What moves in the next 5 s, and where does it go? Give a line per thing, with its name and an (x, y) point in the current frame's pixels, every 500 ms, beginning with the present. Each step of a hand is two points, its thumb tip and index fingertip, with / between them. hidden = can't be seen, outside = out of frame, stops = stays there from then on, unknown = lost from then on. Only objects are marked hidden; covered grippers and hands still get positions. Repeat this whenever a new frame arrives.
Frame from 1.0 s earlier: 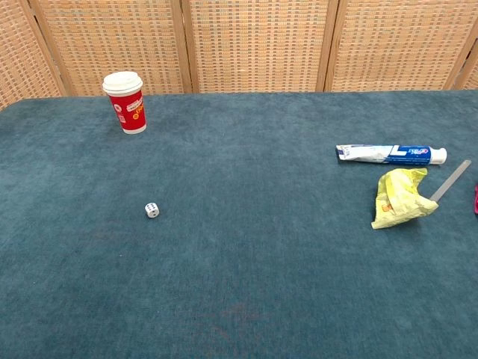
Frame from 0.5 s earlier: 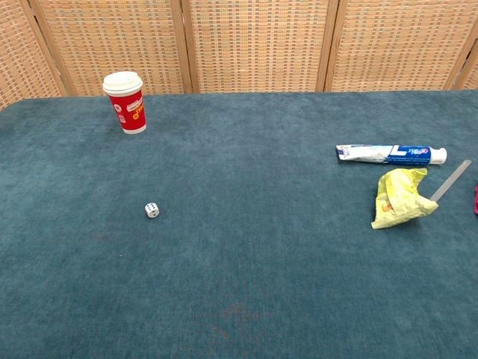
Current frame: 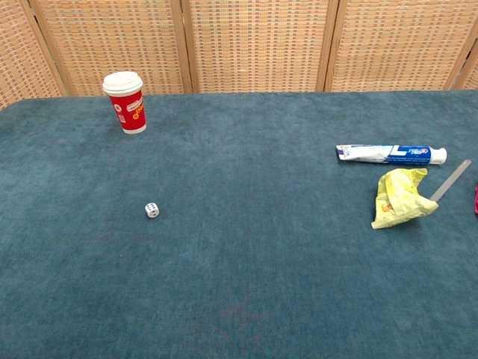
white die: (152, 210) (152, 210) (152, 210) (152, 210) (152, 210) (152, 210) (151, 211) (147, 212) (150, 194) (174, 166) (197, 175)
silver robot hand: outside outside (54, 203)/(91, 156) (92, 207)/(122, 179) (123, 206)/(149, 187) (142, 208)/(165, 193) (142, 215)/(163, 202) (141, 217)/(154, 208) (146, 200)/(156, 190) (160, 149)/(180, 127) (158, 133)/(197, 85)

